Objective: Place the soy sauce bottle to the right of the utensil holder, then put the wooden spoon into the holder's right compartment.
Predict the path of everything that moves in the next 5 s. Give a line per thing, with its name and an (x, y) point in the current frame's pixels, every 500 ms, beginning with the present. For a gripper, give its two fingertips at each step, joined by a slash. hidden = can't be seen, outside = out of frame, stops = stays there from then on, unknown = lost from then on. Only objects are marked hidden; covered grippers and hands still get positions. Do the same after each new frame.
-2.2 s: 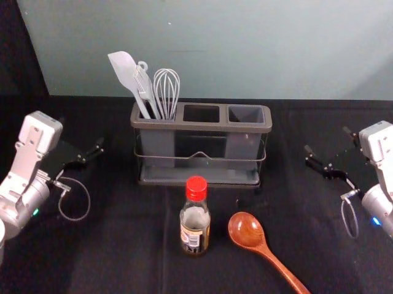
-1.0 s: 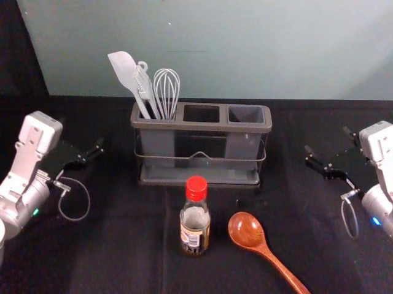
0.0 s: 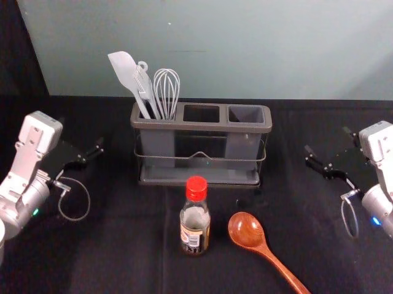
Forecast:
robot's right gripper: (307, 150)/(343, 132) (309, 145)/(345, 126) (312, 153)/(349, 133) (298, 186)/(333, 161) (246, 206)/(273, 170) (212, 209)/(236, 171) (190, 209)/(214, 172) (175, 206)/(199, 170) (176, 205)/(199, 171) (181, 197)/(194, 177) (185, 195)/(194, 181)

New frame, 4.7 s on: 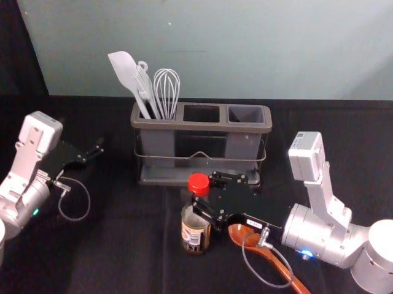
soy sauce bottle with red cap: (196, 216) (201, 214) (259, 203) (314, 187) (308, 164) (296, 151) (289, 143) stops
robot's right gripper: (184, 194)/(193, 180) (189, 193)/(199, 178) (254, 177)/(265, 164) (313, 162)/(325, 152) (305, 140)/(317, 132) (290, 124)/(302, 116) (285, 119)/(297, 112) (286, 119)/(298, 112) (286, 119)/(298, 112) (281, 122)/(302, 110) (277, 125)/(307, 107)

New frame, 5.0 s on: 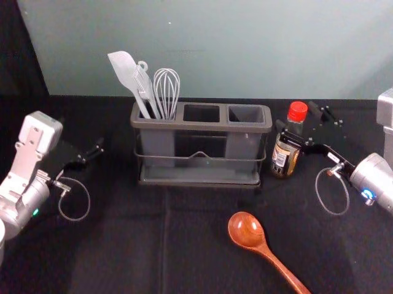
robot's right gripper: (277, 125)/(307, 107) (279, 123)/(310, 104) (296, 114)/(330, 93) (301, 142)/(335, 116) (256, 208)/(285, 181) (235, 232)/(260, 205) (229, 233)/(254, 206) (228, 238)/(253, 210) (228, 237)/(252, 208) (227, 241)/(251, 212) (227, 242)/(251, 214)

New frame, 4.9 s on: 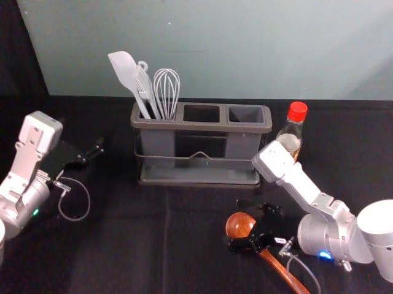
wooden spoon: (263, 252) (264, 252) (264, 252) (264, 247) (263, 211) (261, 142) (259, 73) (245, 56) (232, 41) (237, 61) (241, 85)
robot's right gripper: (227, 242)/(251, 213) (227, 245)/(251, 216) (227, 245)/(251, 217) (228, 243)/(249, 219) (221, 201)/(243, 174) (236, 108)/(267, 83) (228, 41)/(263, 21) (212, 11)/outside (202, 10)/outside (207, 28)/(240, 11) (213, 57)/(243, 40)

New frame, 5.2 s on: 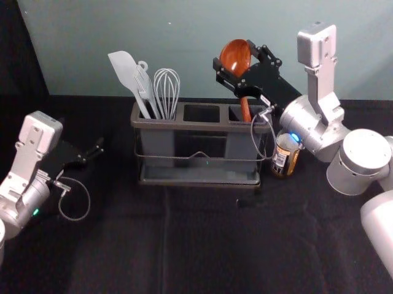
wooden spoon: (243, 95) (243, 101) (242, 108) (242, 113) (241, 113) (240, 113) stops
robot's right gripper: (216, 65)/(245, 48) (218, 75)/(246, 59) (218, 77)/(246, 60) (215, 78)/(249, 59) (215, 78)/(249, 59) (228, 62)/(264, 41) (256, 79)/(293, 56) (282, 125)/(318, 102) (278, 163)/(312, 142) (277, 167)/(311, 149) (277, 167)/(311, 149)

